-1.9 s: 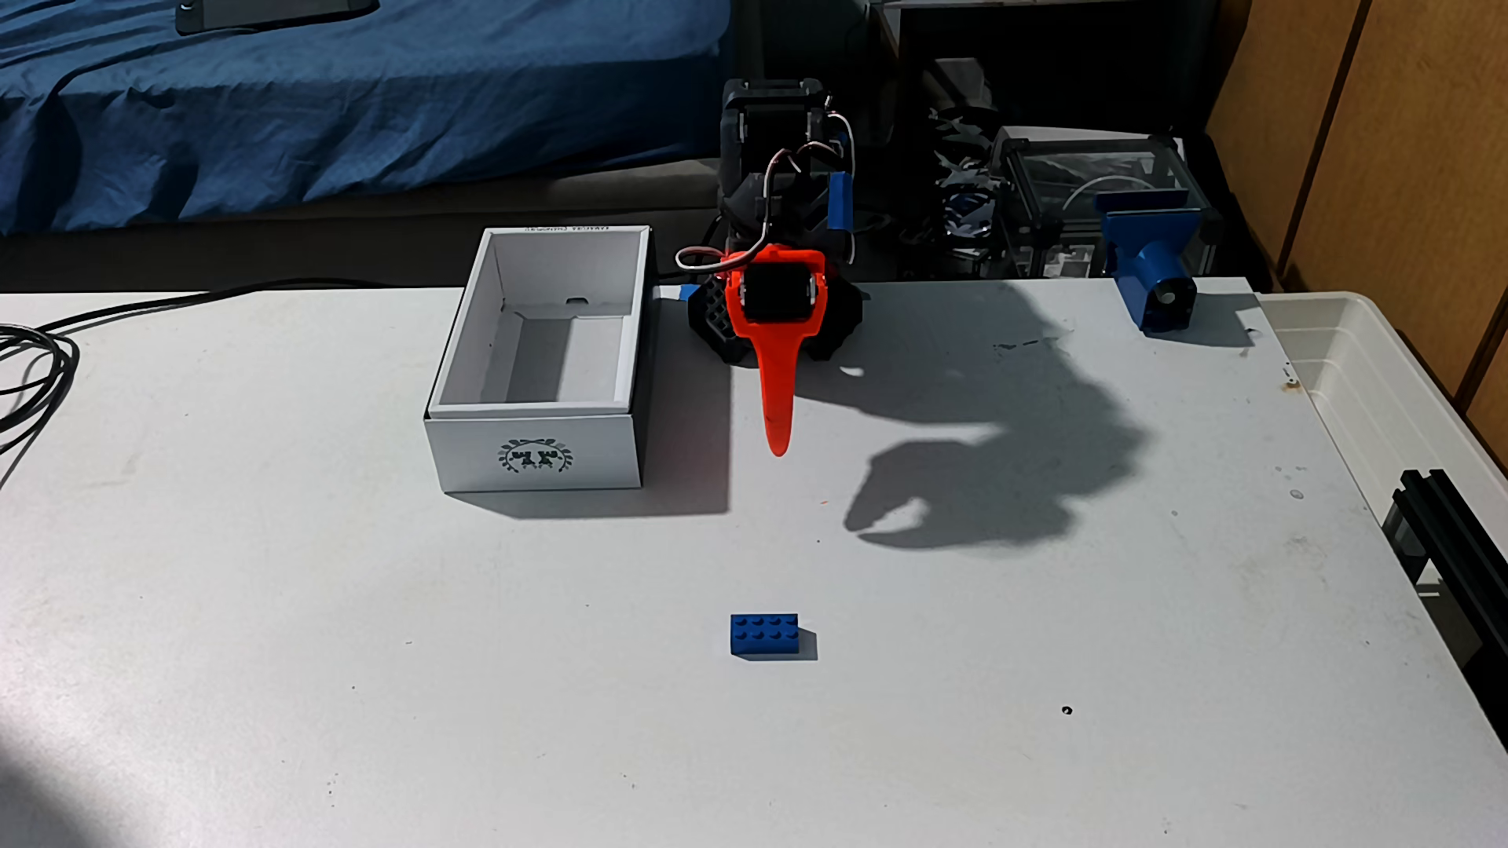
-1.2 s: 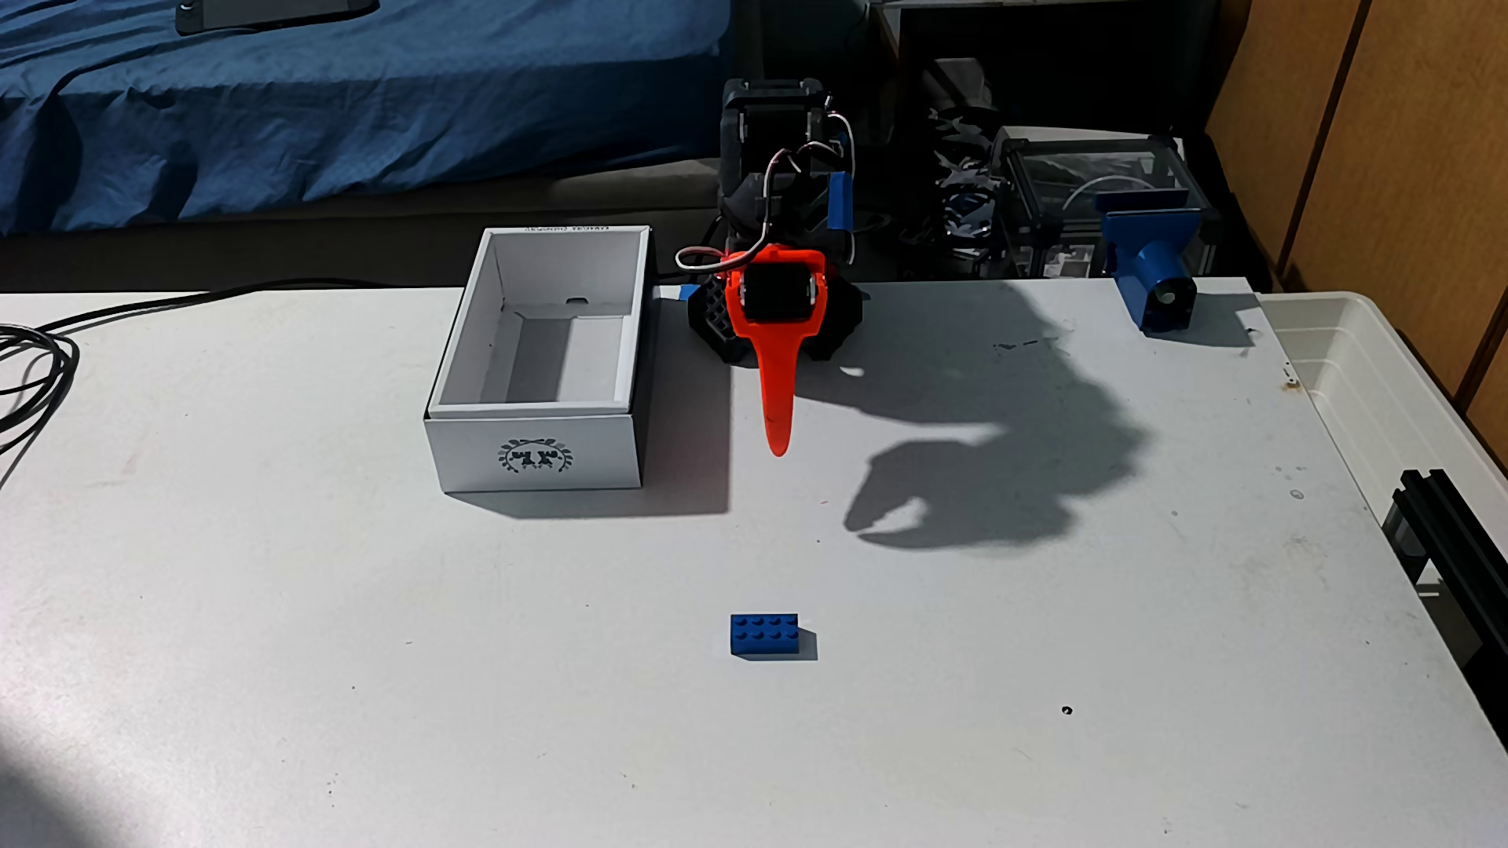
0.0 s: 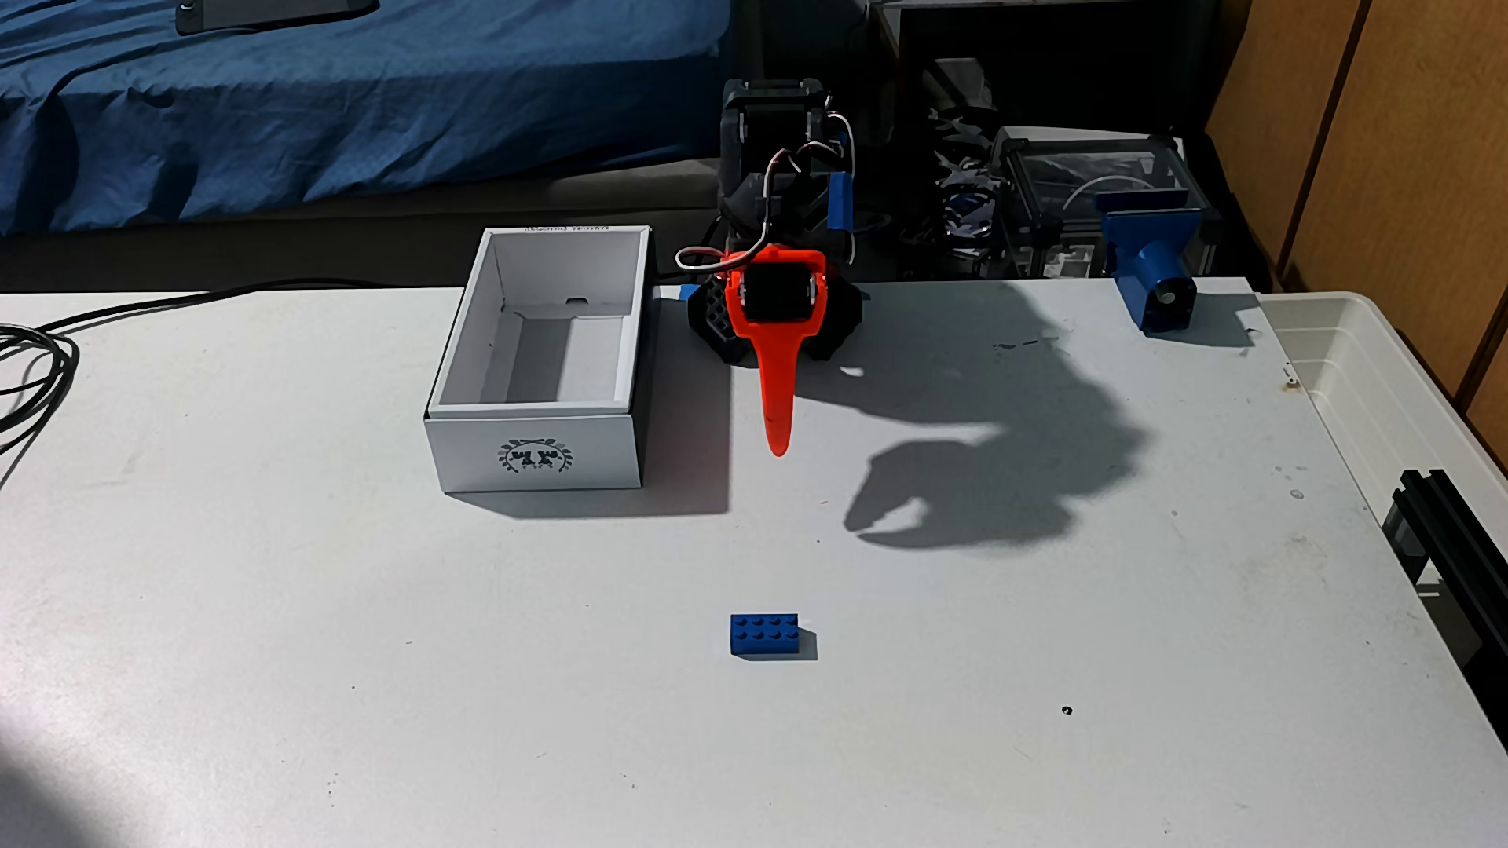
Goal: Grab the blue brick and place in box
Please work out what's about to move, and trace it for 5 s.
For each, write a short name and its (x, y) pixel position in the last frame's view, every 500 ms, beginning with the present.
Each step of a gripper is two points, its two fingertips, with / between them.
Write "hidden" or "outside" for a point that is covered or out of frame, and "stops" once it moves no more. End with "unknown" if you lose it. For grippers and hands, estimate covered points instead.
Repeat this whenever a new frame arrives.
gripper: (781, 454)/(781, 454) (781, 454)/(781, 454) (781, 454)/(781, 454) (781, 454)/(781, 454) (781, 454)/(781, 454) (781, 454)/(781, 454) (781, 454)/(781, 454) (781, 454)/(781, 454) (781, 454)/(781, 454) (780, 437)/(780, 437) (770, 338)/(770, 338)

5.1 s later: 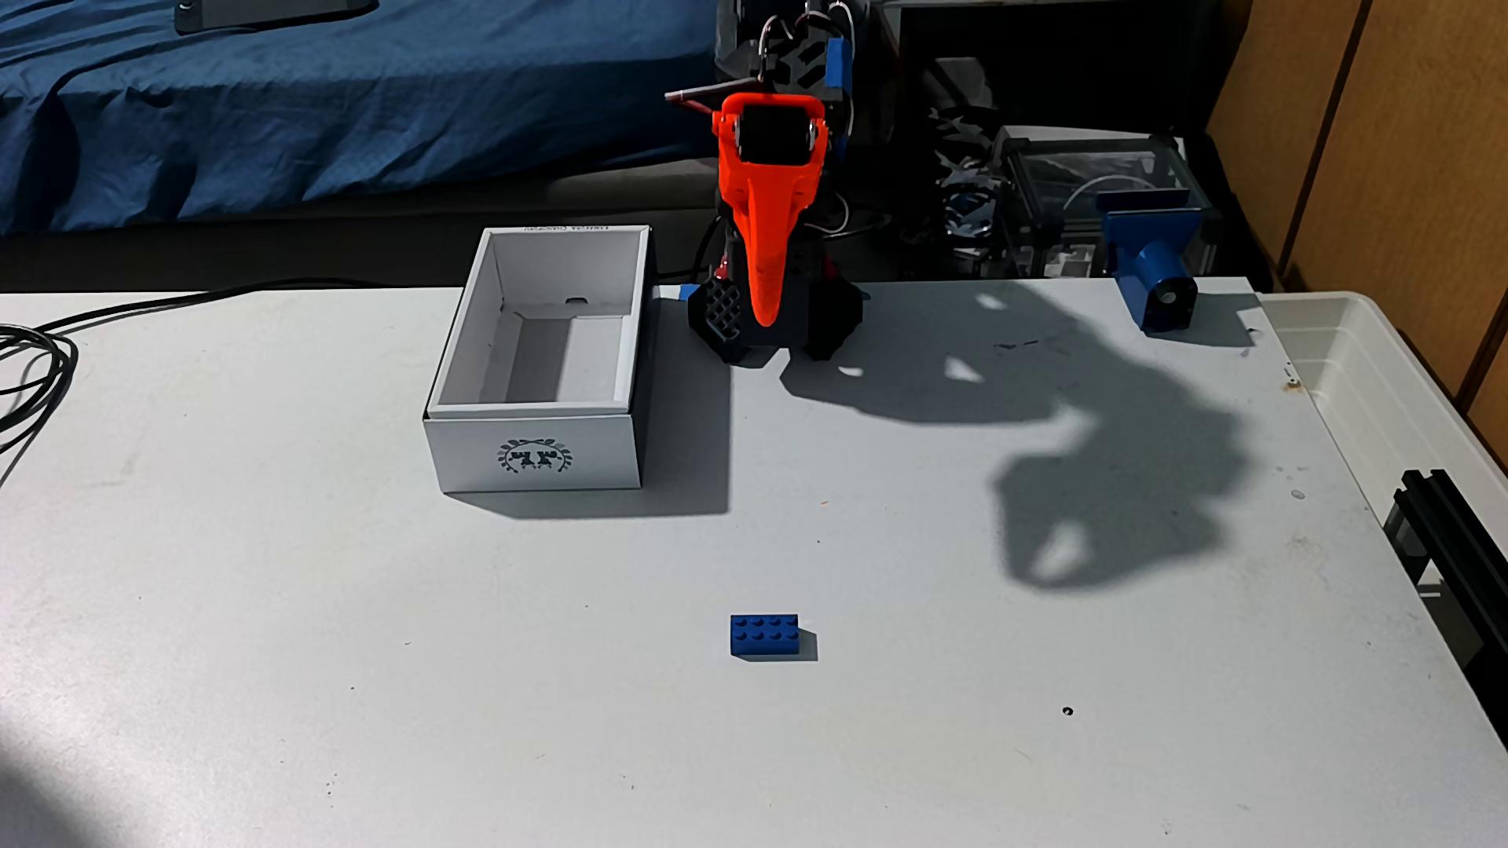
gripper: (770, 323)/(770, 323) (743, 354)/(743, 354) (727, 454)/(727, 454) (725, 483)/(725, 483) (722, 522)/(722, 522) (760, 549)/(760, 549) (802, 557)/(802, 557) (805, 609)/(805, 609) (771, 613)/(769, 624) (761, 612)/(749, 659) (762, 609)/(750, 657)

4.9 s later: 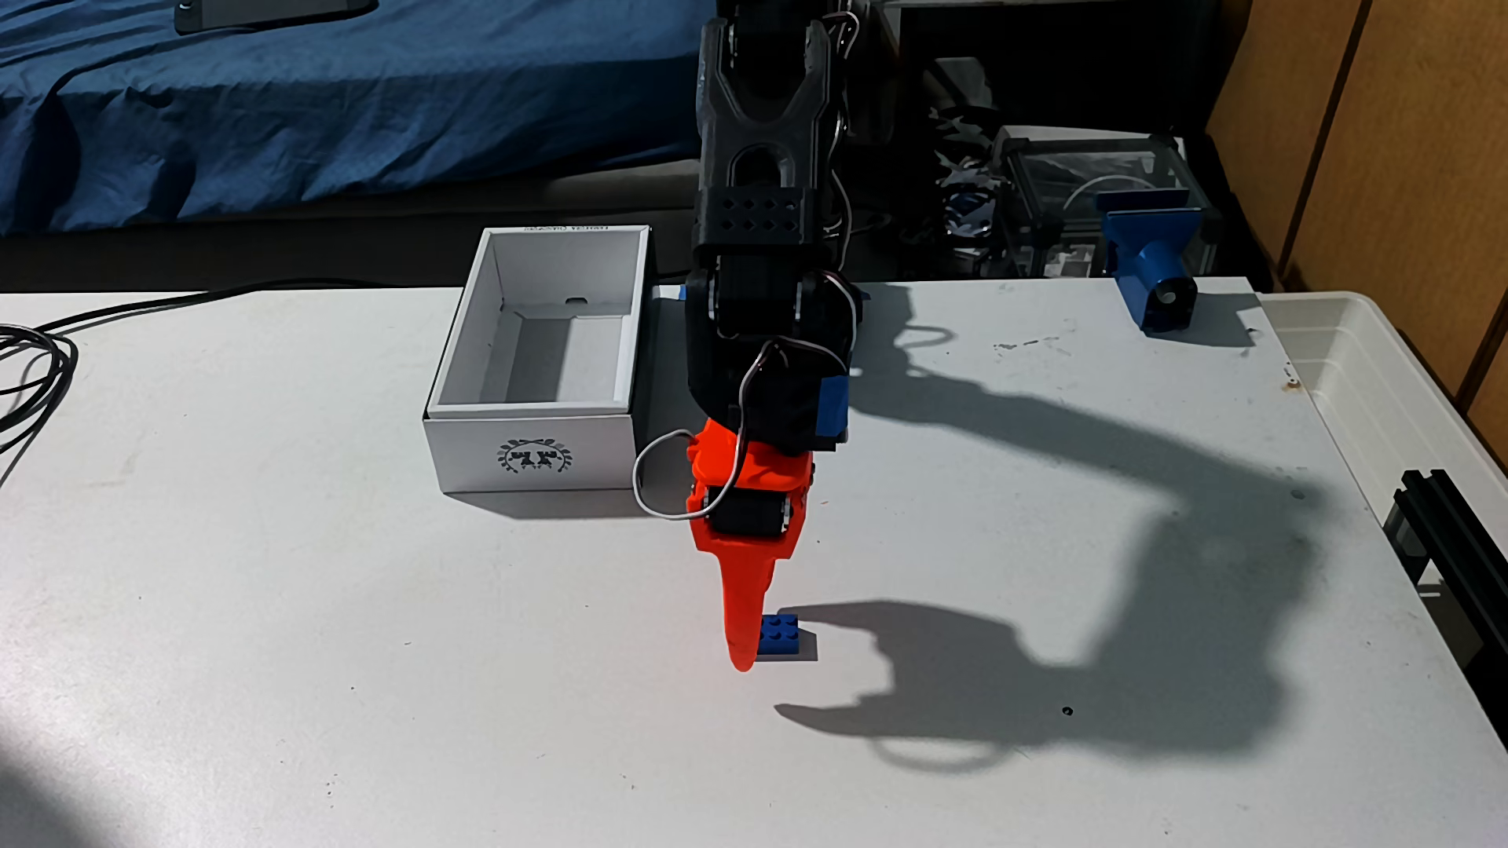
gripper: (762, 609)/(750, 657) (766, 607)/(756, 656) (771, 595)/(762, 645) (772, 586)/(764, 637) (775, 572)/(767, 623) (776, 599)/(766, 655) (777, 600)/(760, 655) (791, 600)/(780, 656) (788, 602)/(786, 659) stops

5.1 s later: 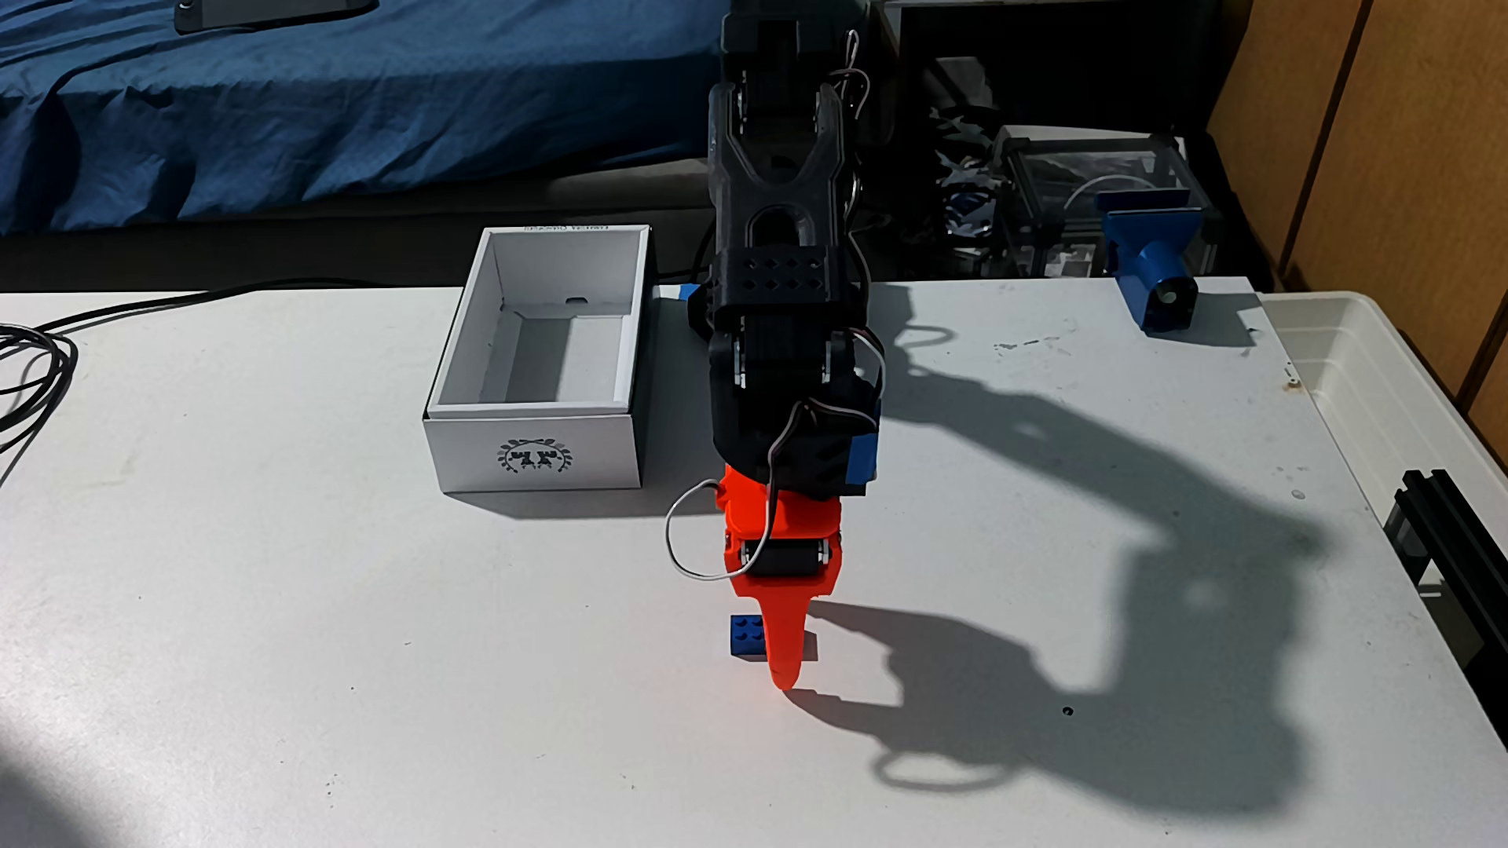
blue toy brick: (763, 634) (763, 634) (763, 634) (765, 629) (766, 624) (768, 617) (768, 617) (768, 617) (776, 609) stops
gripper: (779, 607)/(778, 666) (751, 595)/(747, 654) (751, 595)/(747, 654) (749, 594)/(746, 631) (749, 594)/(746, 630) (746, 594)/(743, 623) (747, 594)/(743, 623) (747, 594)/(743, 623) (747, 594)/(745, 609) stops

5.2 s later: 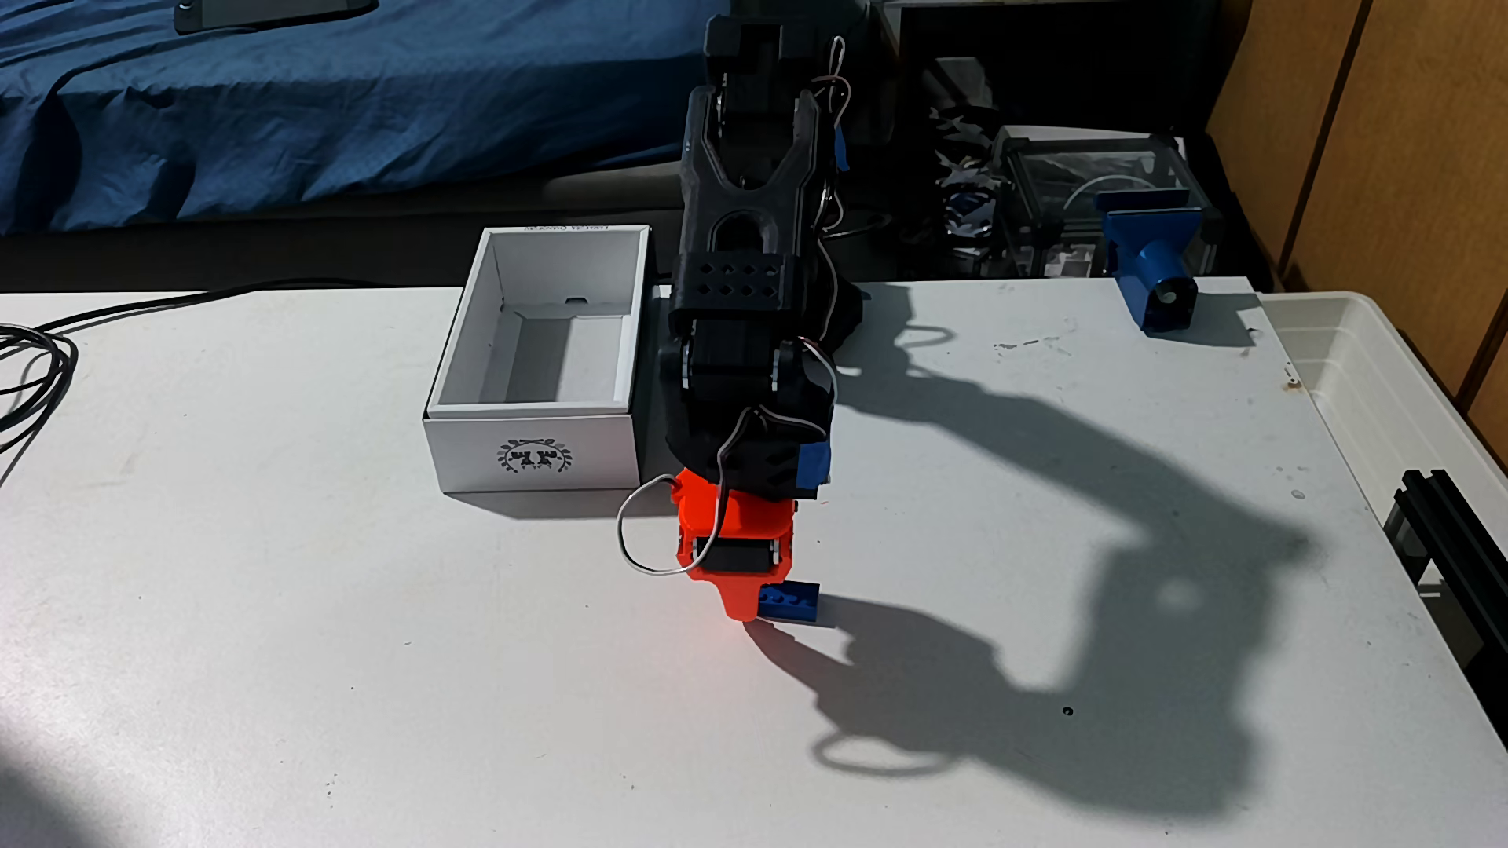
blue toy brick: (785, 601) (785, 601) (785, 601) (785, 601) (785, 601) (786, 594) (781, 572) (714, 513) (608, 433) (502, 353) (528, 338)
gripper: (747, 591)/(745, 611) (743, 582)/(738, 618) (744, 580)/(736, 614) (760, 590)/(750, 620) (781, 593)/(772, 624) (789, 592)/(786, 606) (789, 588)/(786, 600) (733, 523)/(730, 534) (576, 437)/(570, 446) (508, 358)/(501, 366) (526, 322)/(520, 330)

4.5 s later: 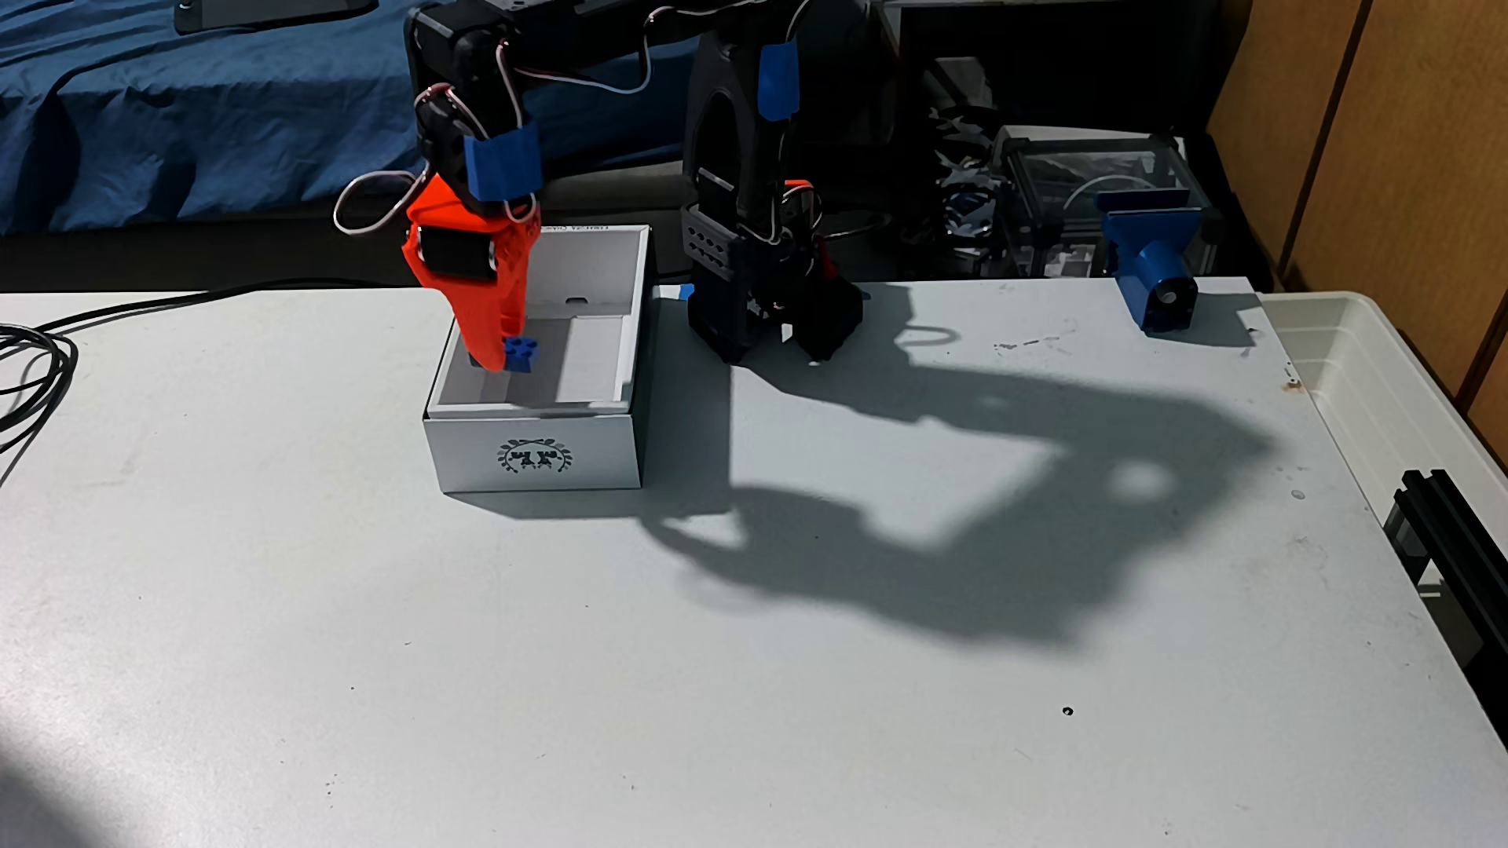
blue toy brick: (502, 353) (528, 338) (554, 323) (565, 405) stops
gripper: (508, 358)/(501, 366) (526, 322)/(520, 330) (550, 327)/(545, 334) (550, 329)/(533, 351) (536, 304)/(518, 324) (558, 319)/(539, 336) (656, 423)/(645, 435) (746, 500)/(742, 511) (775, 516)/(775, 526) (783, 480)/(784, 481) (783, 465)/(785, 457)

